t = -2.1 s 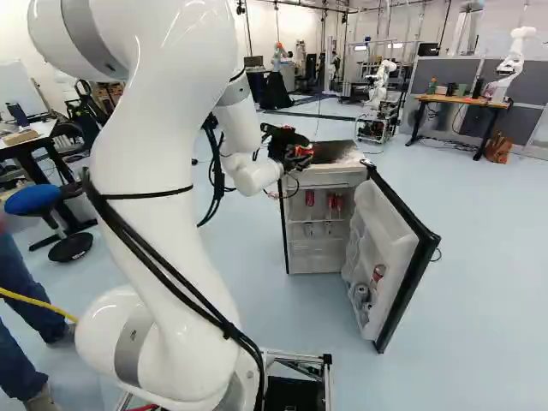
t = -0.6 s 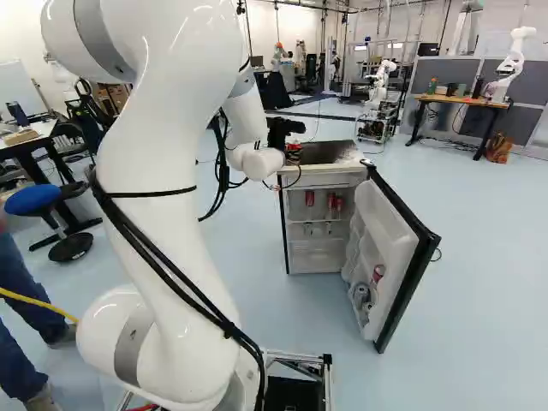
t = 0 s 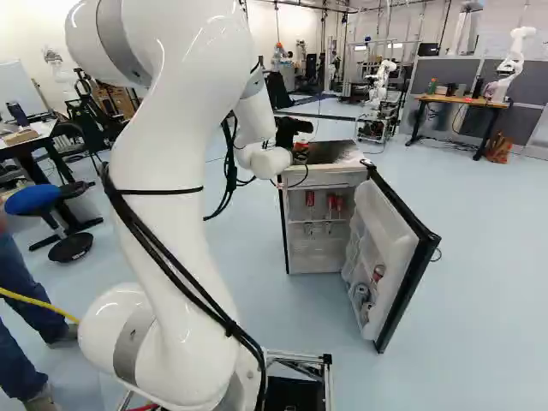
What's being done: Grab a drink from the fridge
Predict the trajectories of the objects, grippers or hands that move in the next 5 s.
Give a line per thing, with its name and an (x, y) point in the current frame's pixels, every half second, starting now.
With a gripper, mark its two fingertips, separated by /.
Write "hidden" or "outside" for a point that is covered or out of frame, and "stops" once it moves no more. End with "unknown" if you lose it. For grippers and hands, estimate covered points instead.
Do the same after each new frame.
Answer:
black gripper with orange fingertips: (294, 149)/(308, 151) (299, 149)/(313, 151) (300, 150)/(314, 152) (298, 151)/(316, 152) (293, 150)/(323, 153) (290, 148)/(331, 153) (301, 143)/(343, 148) (314, 140)/(357, 148) (327, 138)/(371, 148) (341, 139)/(387, 151) (354, 142)/(402, 157)

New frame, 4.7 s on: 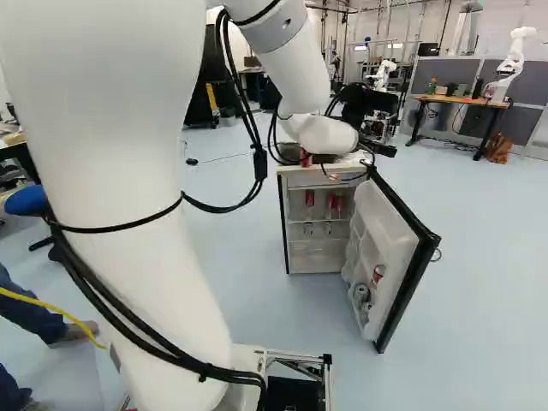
black mini fridge door: (387, 255) (387, 255) (387, 255) (387, 255) (387, 255) (387, 255) (387, 255) (387, 255) (385, 255) (379, 256) (372, 257)
black gripper with orange fingertips: (347, 140)/(393, 152) (360, 144)/(408, 159) (372, 148)/(420, 168) (383, 158)/(431, 182) (395, 168)/(441, 194) (406, 178)/(449, 207) (413, 193)/(453, 222) (416, 205)/(453, 236) (410, 213)/(448, 246) (404, 216)/(441, 251) (398, 221)/(431, 256)

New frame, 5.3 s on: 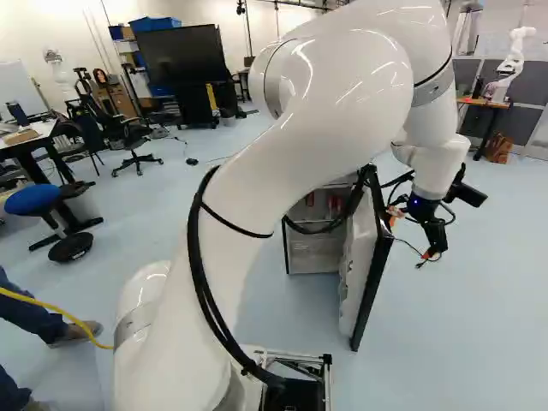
black mini fridge door: (365, 257) (353, 255) (345, 252) (338, 248) (334, 244) (331, 240) (329, 235) (328, 232) (327, 230) (327, 227) (326, 224)
black gripper with orange fingertips: (391, 223)/(424, 258) (378, 224)/(410, 256) (362, 225)/(394, 255) (347, 225)/(378, 253) (331, 225)/(362, 251) (319, 224)/(350, 248) (308, 222)/(339, 243) (297, 218)/(328, 236) (288, 212)/(318, 227) (282, 204)/(311, 215) (280, 198)/(309, 208)

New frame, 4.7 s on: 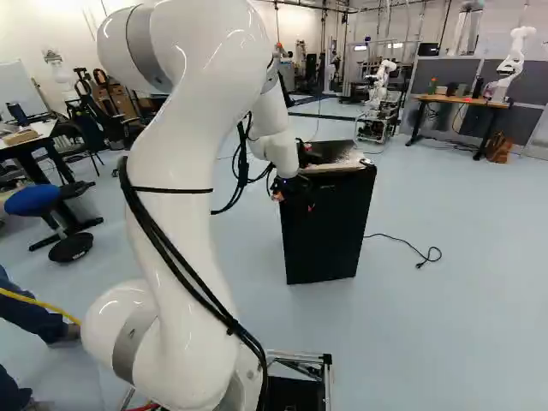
black gripper with orange fingertips: (280, 199)/(309, 210) (280, 197)/(308, 206) (281, 190)/(310, 199) (281, 189)/(311, 199) (282, 187)/(313, 196) (281, 177)/(315, 185) (281, 161)/(319, 166) (282, 152)/(319, 155) (287, 151)/(320, 154) (291, 150)/(316, 152) (293, 149)/(311, 150)

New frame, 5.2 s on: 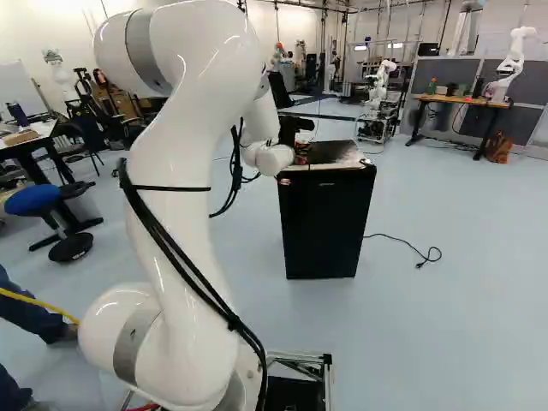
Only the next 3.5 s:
red soda can: (301, 153) (301, 145) (300, 140) (296, 144) (288, 151) (280, 157) (270, 172) (259, 188)
black gripper with orange fingertips: (295, 148)/(309, 150) (295, 139)/(310, 141) (294, 135)/(310, 136) (289, 138)/(306, 139) (280, 144)/(297, 146) (272, 150)/(289, 152) (261, 165)/(280, 166) (250, 181)/(271, 182)

